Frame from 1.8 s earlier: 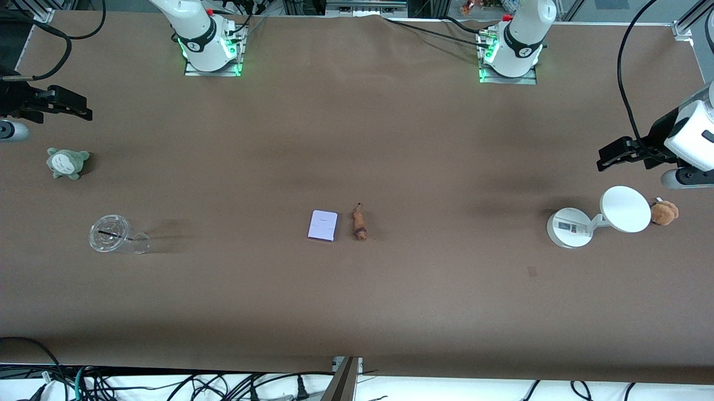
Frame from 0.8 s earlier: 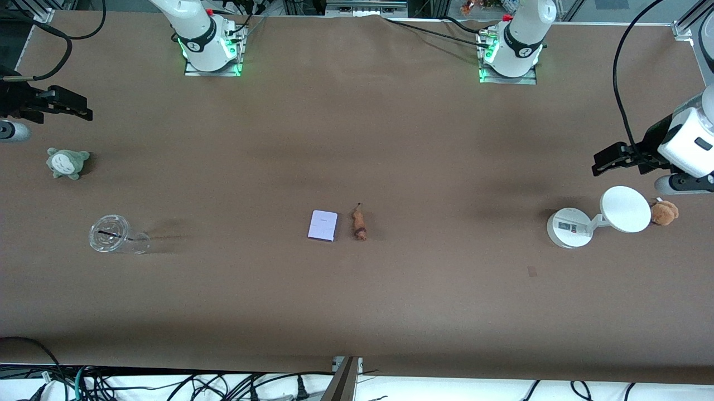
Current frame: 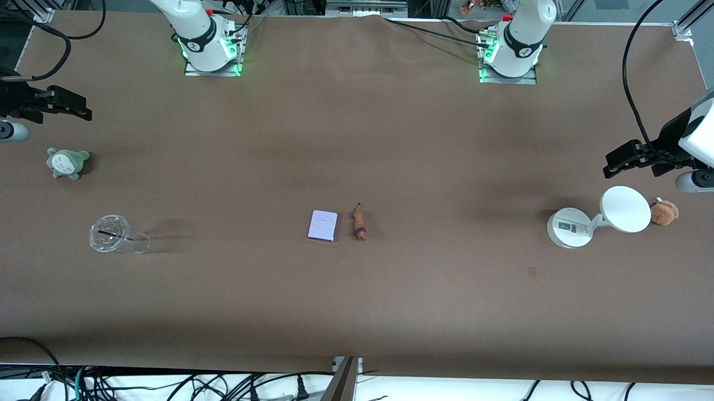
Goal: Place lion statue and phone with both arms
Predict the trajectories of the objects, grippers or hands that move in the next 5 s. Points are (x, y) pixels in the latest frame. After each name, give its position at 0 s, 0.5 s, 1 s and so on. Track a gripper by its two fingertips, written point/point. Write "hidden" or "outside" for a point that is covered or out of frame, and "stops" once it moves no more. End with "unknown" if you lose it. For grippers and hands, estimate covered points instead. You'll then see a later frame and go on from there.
robot's left gripper: (607, 173)/(652, 171) (614, 161)/(661, 159) (615, 164)/(661, 162) (617, 165)/(663, 162) (561, 177)/(603, 175) (447, 200)/(484, 193) (379, 238)/(411, 231) (356, 236)/(387, 231) (348, 230)/(378, 226) (345, 230)/(375, 225) (346, 230)/(371, 225)

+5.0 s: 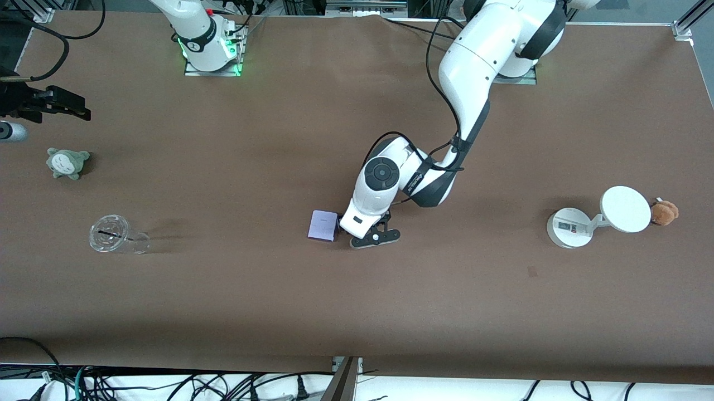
robot's left gripper: (346, 230)/(370, 225) (353, 230)/(365, 229) (419, 248)/(432, 248) (486, 235)/(498, 235) (513, 226)/(525, 227) (511, 232)/(523, 233) (508, 235)/(520, 235) (503, 236)/(530, 237) (518, 226)/(551, 227) (557, 180)/(598, 183) (587, 155)/(632, 157)
robot's right gripper: (43, 118)/(87, 116) (45, 122)/(89, 120) (47, 124)/(90, 121) (55, 131)/(99, 128) (111, 161)/(152, 157) (176, 191)/(214, 192) (229, 208)/(262, 212) (257, 216)/(288, 223) (281, 222)/(309, 230) (293, 224)/(321, 232) (310, 227)/(338, 233)

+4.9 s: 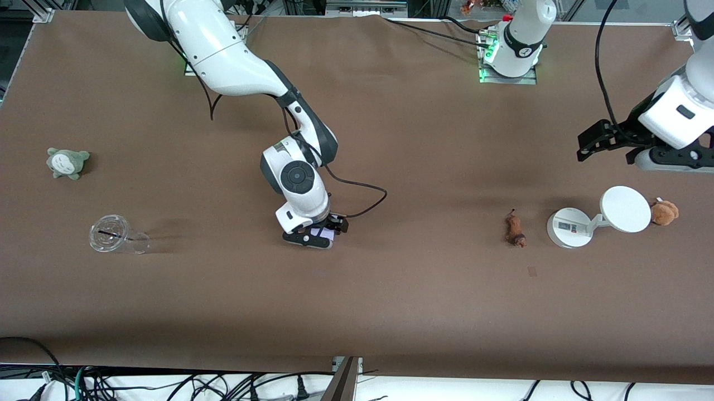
lavender folded phone: (324, 225) (309, 222) (295, 219) (266, 217) (215, 216) (192, 222) (190, 233) (188, 245) (186, 251) stops
robot's left gripper: (581, 157)/(626, 159) (606, 156)/(651, 156) (610, 136)/(656, 135) (616, 132)/(663, 129) (610, 138)/(656, 135) (609, 140)/(655, 137) (617, 148)/(665, 146) (623, 152)/(672, 150) (613, 157)/(660, 155) (610, 163)/(658, 161) (610, 163)/(658, 162)
robot's right gripper: (310, 227)/(338, 232) (309, 229)/(337, 234) (304, 233)/(329, 236) (241, 218)/(271, 217) (184, 218)/(215, 214) (172, 234)/(200, 229) (177, 246)/(204, 242) (176, 255)/(202, 251) (172, 260)/(198, 257) (168, 262)/(198, 258) (155, 254)/(188, 250)

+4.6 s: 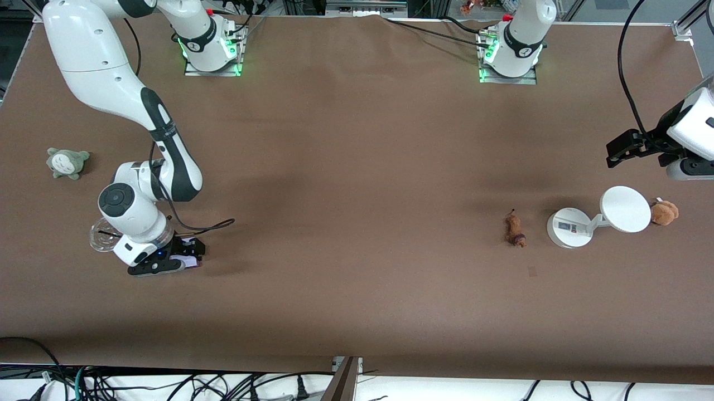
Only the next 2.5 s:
robot's right gripper: (167, 262)/(198, 258) (148, 247)/(182, 243) (128, 196)/(167, 194) (113, 148)/(156, 148) (100, 127)/(145, 128) (98, 118)/(143, 119)

